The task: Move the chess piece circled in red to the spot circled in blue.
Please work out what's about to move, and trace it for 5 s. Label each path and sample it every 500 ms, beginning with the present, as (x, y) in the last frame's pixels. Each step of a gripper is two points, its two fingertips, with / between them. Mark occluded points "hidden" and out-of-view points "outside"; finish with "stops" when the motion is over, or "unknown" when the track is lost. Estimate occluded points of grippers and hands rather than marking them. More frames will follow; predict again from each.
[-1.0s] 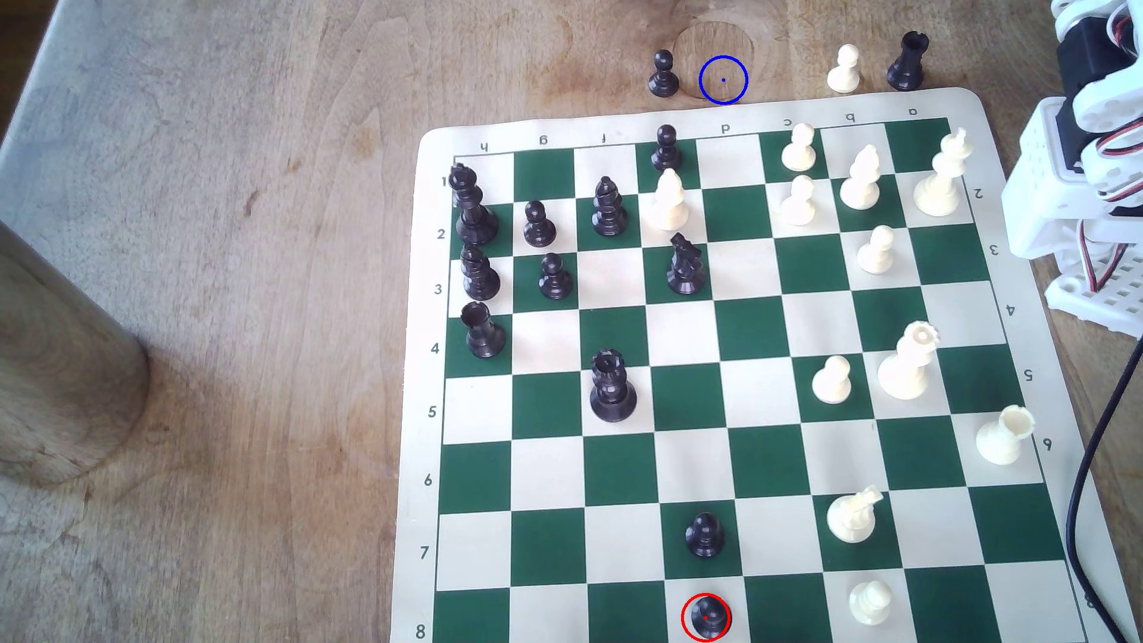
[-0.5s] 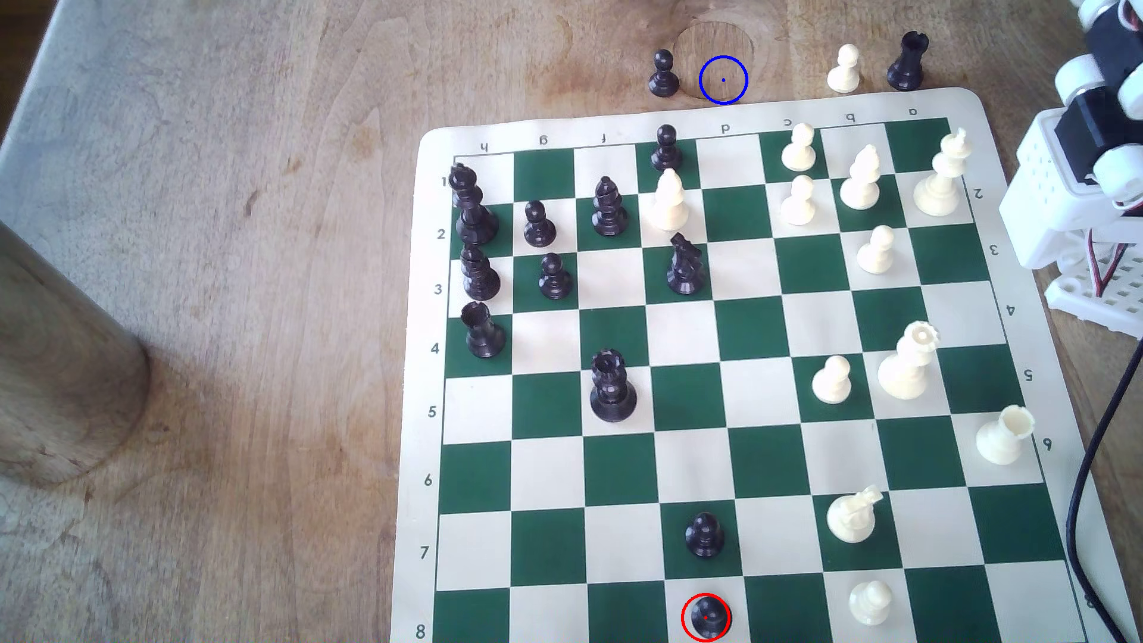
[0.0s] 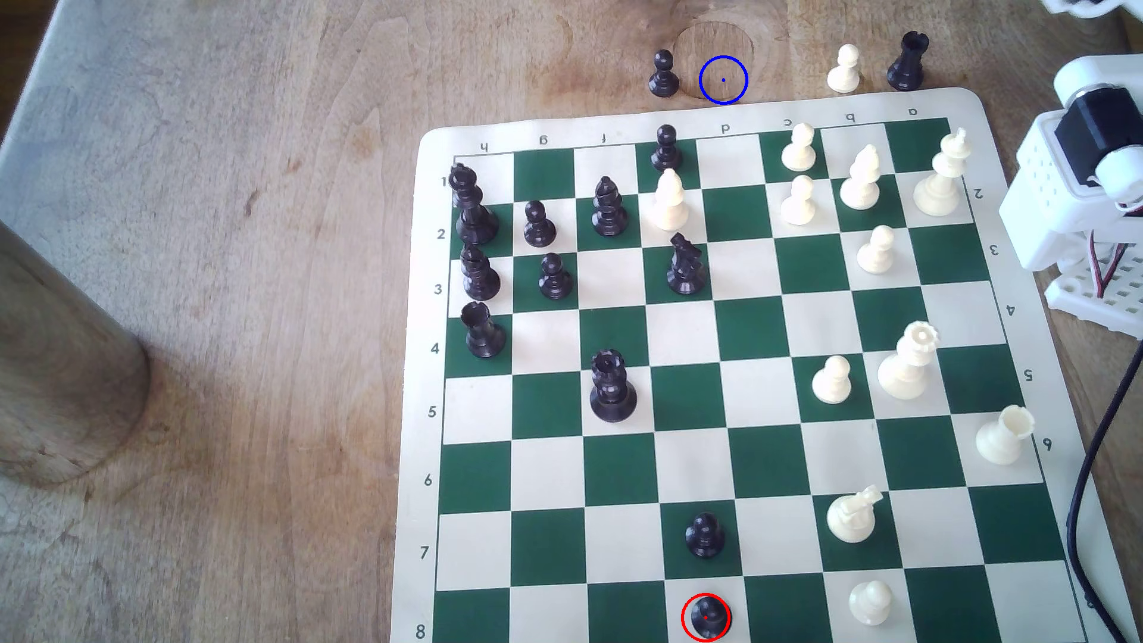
black pawn: (709, 618) (709, 618) (709, 618) (709, 618) (709, 618) (709, 618) (676, 557) (642, 495) (609, 434) (666, 185) (719, 64)
gripper: outside (874, 255)/(885, 266) (828, 399)/(853, 426) (736, 494)/(767, 537) (727, 569)/(748, 600) (732, 602)/(751, 629) (698, 621)/outside (696, 612)/(703, 623) (602, 408)/(605, 419) (658, 105)/(656, 114) (731, 33)/(726, 40)

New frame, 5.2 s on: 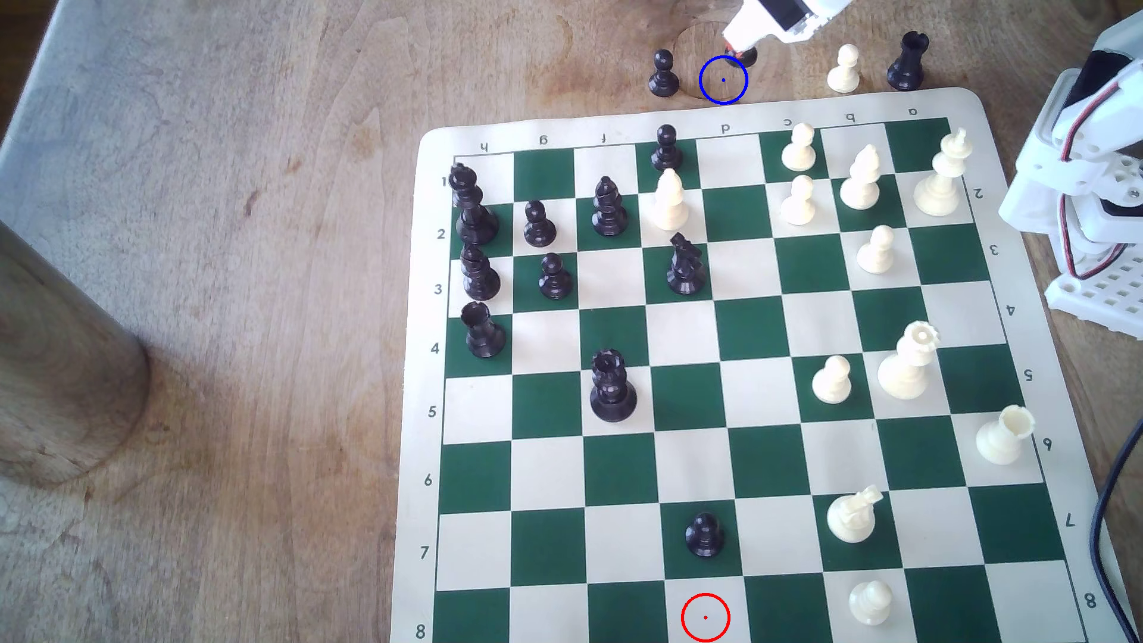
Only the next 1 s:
black pawn: (739, 50) (729, 65) (718, 80)
gripper: (735, 30)/(729, 36) (720, 67)/(715, 73) (705, 71)/(700, 77)

